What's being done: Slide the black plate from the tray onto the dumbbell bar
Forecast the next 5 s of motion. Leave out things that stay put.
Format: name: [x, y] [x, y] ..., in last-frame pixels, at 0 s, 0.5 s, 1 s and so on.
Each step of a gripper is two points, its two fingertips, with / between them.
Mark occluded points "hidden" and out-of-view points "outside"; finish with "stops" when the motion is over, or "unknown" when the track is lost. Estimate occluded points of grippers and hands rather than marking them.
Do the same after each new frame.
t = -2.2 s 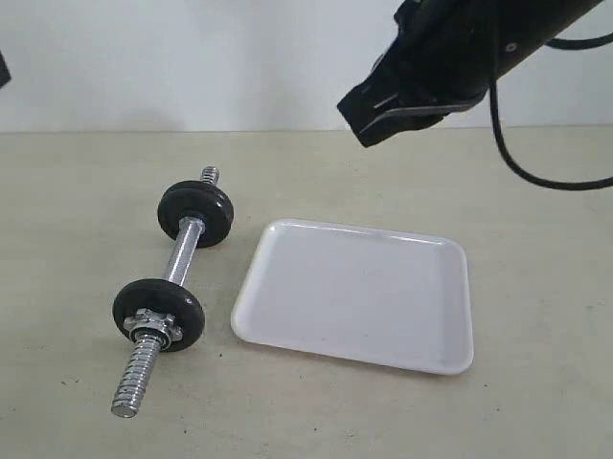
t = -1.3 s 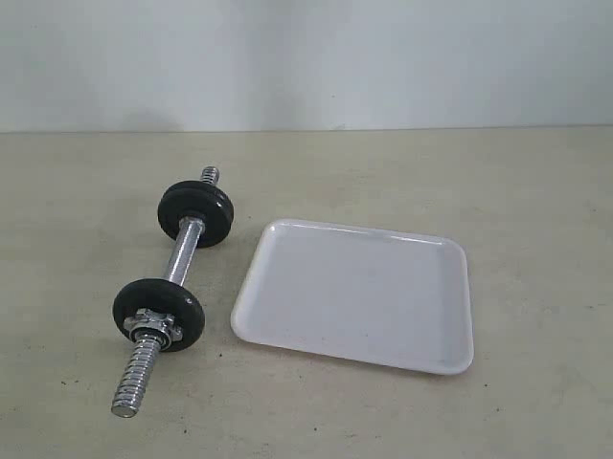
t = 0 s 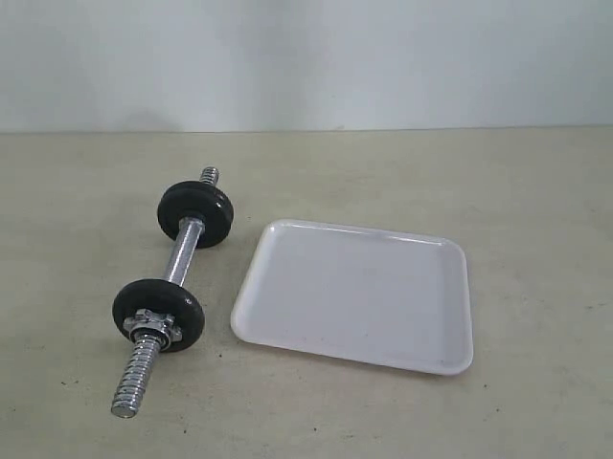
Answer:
robot's right gripper: outside [606, 300]/[606, 300] [600, 314]/[600, 313] [600, 314]/[600, 314] outside outside outside stops

